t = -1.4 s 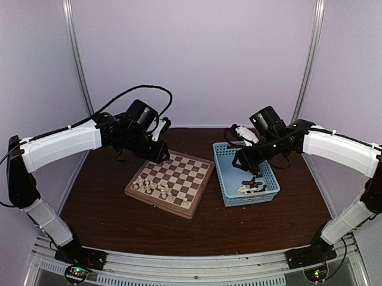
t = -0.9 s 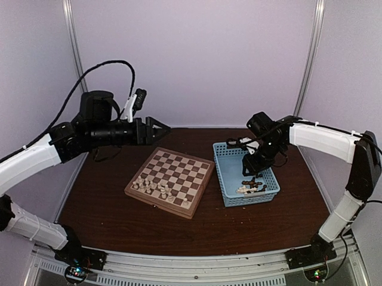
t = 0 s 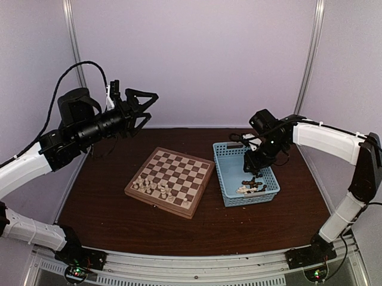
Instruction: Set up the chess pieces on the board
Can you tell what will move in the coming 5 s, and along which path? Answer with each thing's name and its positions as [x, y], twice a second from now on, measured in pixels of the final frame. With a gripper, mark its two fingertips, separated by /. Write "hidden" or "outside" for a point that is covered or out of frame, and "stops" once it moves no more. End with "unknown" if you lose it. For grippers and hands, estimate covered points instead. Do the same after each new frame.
white pawn: [240, 191] [240, 191] [240, 191] [240, 191] [240, 191] hidden hidden hidden hidden [226, 157] [224, 153]
white pawn: [243, 188] [243, 188] [243, 188] [243, 188] [243, 188] hidden hidden [250, 191] stops
robot's left gripper: [150, 114]/[156, 95] [154, 126]/[163, 114] [173, 148]/[184, 137] [172, 153]/[186, 144] [175, 151]/[188, 143] [176, 149]/[189, 142] [175, 150]/[189, 143] [173, 152]/[187, 146] [171, 149]/[187, 150] [191, 151]/[199, 157] [211, 148]/[216, 154]
robot's right gripper: [245, 170]/[252, 168] [245, 169]/[252, 167] [245, 176]/[251, 173] [242, 186]/[248, 184] [242, 186]/[248, 182] [240, 192]/[244, 188] [238, 189]/[243, 186] [235, 169]/[240, 167] [225, 158]/[230, 159] [224, 154]/[228, 157] [220, 147]/[223, 151]

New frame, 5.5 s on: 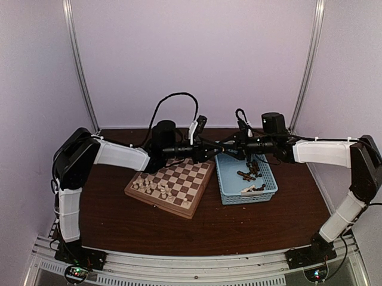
white pawn: [223, 150] hidden hidden [215, 148] [207, 143] [197, 140] [192, 142] [183, 148] [175, 158] [172, 164] [173, 167]
robot's left gripper: [219, 146]/[222, 150] [220, 146]/[222, 149] [221, 146]/[223, 147] [219, 150]/[221, 152] [206, 142]/[207, 143] [199, 148]/[200, 150] [194, 146]/[196, 148] [185, 153]/[186, 155] [177, 161]/[178, 163] [173, 168]/[174, 170] [175, 171]/[176, 174]
robot's right gripper: [219, 144]/[221, 149] [218, 141]/[220, 147] [217, 141]/[218, 147] [215, 137]/[219, 151] [220, 139]/[224, 150] [225, 140]/[226, 144] [236, 134]/[226, 132] [231, 135]/[217, 135] [200, 142]/[200, 140] [186, 167]/[189, 163] [177, 166]/[183, 164]

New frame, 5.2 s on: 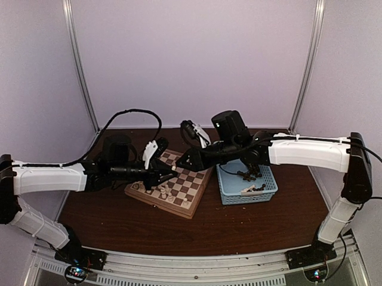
white pawn: [174, 169] hidden hidden hidden hidden hidden hidden hidden hidden [190, 180] [184, 183]
robot's left gripper: [175, 171]/[177, 174] [177, 173]/[178, 176] [177, 172]/[179, 175] [177, 172]/[179, 175] [176, 171]/[178, 175] [179, 172]/[180, 174] [180, 172]/[181, 174] [181, 172]/[182, 174] [181, 171]/[184, 176] [168, 161]/[177, 170] [130, 153]/[144, 155]
robot's right gripper: [176, 165]/[181, 163] [173, 170]/[178, 168] [174, 173]/[177, 171] [175, 171]/[178, 170] [176, 170]/[178, 169] [177, 169]/[183, 168] [177, 166]/[182, 166] [178, 167]/[181, 167] [180, 168]/[181, 168] [191, 172]/[193, 171] [183, 180]/[184, 179]

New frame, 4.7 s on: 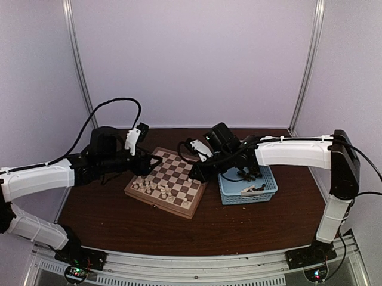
white pawn: [190, 180] [180, 186] [175, 191] stops
robot's left gripper: [150, 153]/[162, 159] [124, 158]/[139, 159] [120, 157]/[136, 158] [120, 157]/[135, 159] [120, 157]/[135, 159] [121, 156]/[136, 159] [126, 149]/[142, 151] [128, 141]/[149, 142] [128, 142]/[148, 143] [115, 144]/[136, 149] [116, 152]/[137, 158]
robot's right gripper: [190, 176]/[191, 176] [177, 181]/[179, 180] [173, 190]/[174, 189] [173, 190]/[175, 189] [173, 190]/[175, 188] [172, 190]/[177, 186] [175, 163]/[182, 158] [232, 146]/[239, 143] [245, 156]/[254, 158] [249, 168]/[258, 172] [248, 182]/[256, 186]

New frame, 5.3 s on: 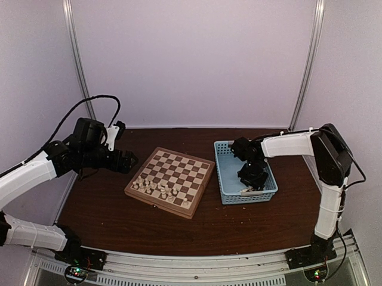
white bishop: [249, 188] [244, 184] [237, 159] [237, 162] [238, 166] [226, 153] [213, 150] stops
white rook: [244, 191] [239, 189] [236, 167] [237, 171] [239, 174] [226, 162] [213, 159] stops
white pawn: [250, 191] [245, 190] [241, 161] hidden hidden [227, 180] [225, 179] stops
robot's left gripper: [118, 155]/[138, 160] [122, 156]/[141, 161] [140, 160]/[154, 163] [164, 158]/[176, 161] [167, 157]/[180, 161] [192, 159]/[203, 162] [210, 157]/[218, 158] [212, 158]/[217, 159] [212, 159]/[216, 160] [212, 162]/[213, 162] [210, 164]/[212, 164]
robot's right gripper: [249, 185]/[255, 188] [246, 178]/[248, 179] [236, 148]/[238, 149] [237, 153]/[240, 153] [237, 160]/[239, 159] [223, 141]/[225, 141] [210, 140]/[211, 140] [212, 139]/[214, 139] [213, 136]/[215, 136] [215, 137]/[218, 136] [216, 139]/[219, 139]

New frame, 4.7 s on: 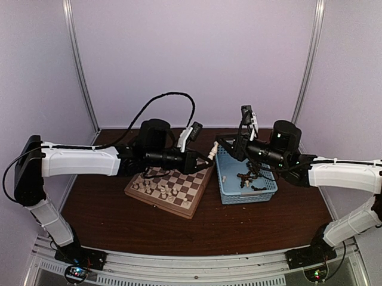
white bishop: [215, 148] [216, 150] [217, 152] [215, 158] [214, 162] [215, 161] [218, 157] [216, 158] [215, 159] [199, 166] [184, 170]
white rook: [211, 157] [211, 159] [211, 161] [209, 165] [208, 168] [208, 168] [202, 165] [178, 157] [155, 149] [143, 149] [137, 151]
robot's left gripper: [211, 163]/[212, 164] [209, 166]/[210, 167] [208, 168]/[209, 170] [208, 171]/[209, 172] [207, 173]/[208, 175] [207, 174]/[208, 175] [201, 171]/[202, 172] [175, 159]/[176, 160] [155, 154]/[156, 154] [141, 154]/[143, 154] [137, 158]/[139, 158]
robot's right gripper: [216, 138]/[218, 137] [215, 143]/[220, 142] [213, 142]/[223, 140] [218, 153]/[223, 154] [217, 156]/[221, 157] [219, 156]/[220, 157] [224, 150]/[225, 150] [233, 145]/[233, 144] [222, 154]/[221, 153] [201, 164]/[202, 162] [187, 166]/[188, 164]

